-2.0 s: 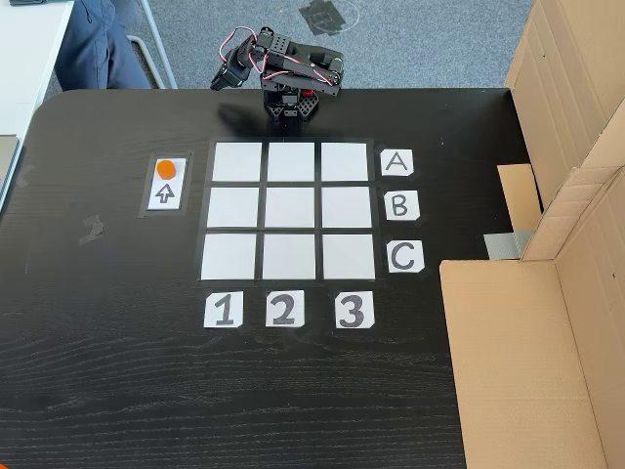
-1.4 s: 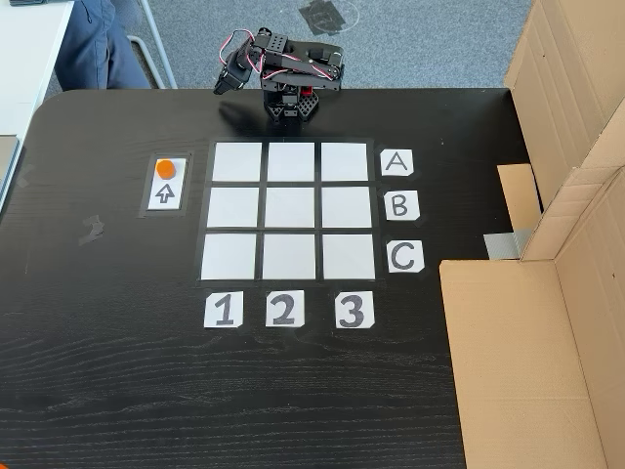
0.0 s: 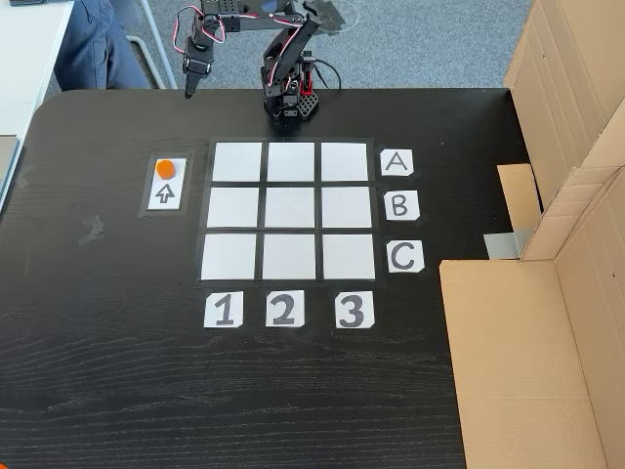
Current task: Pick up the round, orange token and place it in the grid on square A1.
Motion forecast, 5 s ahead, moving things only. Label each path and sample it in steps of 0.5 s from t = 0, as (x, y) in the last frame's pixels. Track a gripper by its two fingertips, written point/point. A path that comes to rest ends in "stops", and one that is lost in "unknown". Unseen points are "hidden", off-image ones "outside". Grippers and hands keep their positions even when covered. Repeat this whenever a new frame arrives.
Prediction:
gripper: (188, 89)/(188, 96) (181, 107)/(181, 118) (177, 130)/(176, 146) (175, 143)/(173, 163) (169, 153)/(166, 176) (168, 159)/(164, 184) (166, 162)/(163, 186) (166, 163)/(163, 185) (168, 164)/(165, 184) (169, 165)/(167, 182) (169, 166)/(167, 179)

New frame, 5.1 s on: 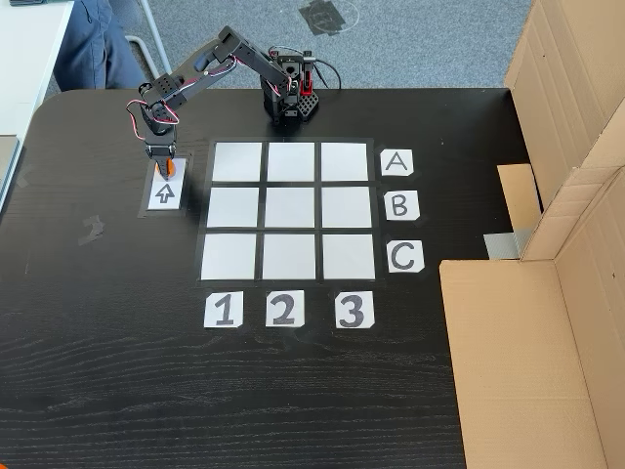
round orange token: (166, 168) (165, 165) (161, 148) (173, 132) (200, 129) (227, 125) (232, 139) (234, 145) (233, 151) stops
gripper: (169, 166)/(167, 178) (169, 166)/(168, 177) (162, 149)/(161, 159) (166, 114)/(165, 123) (200, 108)/(201, 116) (229, 125)/(233, 134) (232, 139)/(236, 148) (236, 145)/(237, 155) (236, 150)/(236, 159) stops

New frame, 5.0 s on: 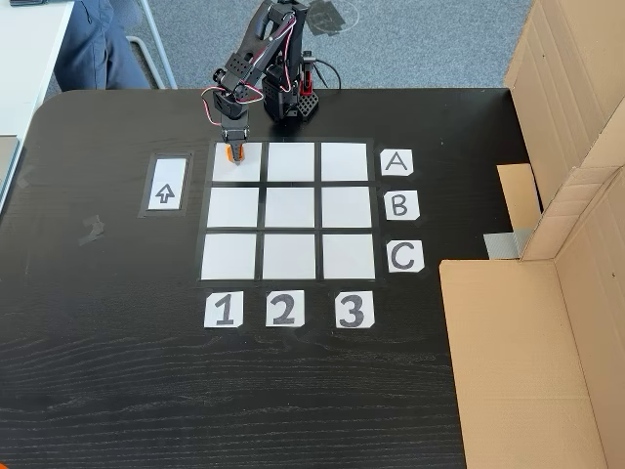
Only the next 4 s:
gripper: (238, 152)/(238, 162) (238, 151)/(238, 172) (233, 150)/(232, 172) (218, 143)/(216, 164) (183, 97)/(179, 109) (191, 57)/(184, 67) (207, 64)/(204, 72) (212, 78)/(211, 79) (211, 82)/(211, 82)

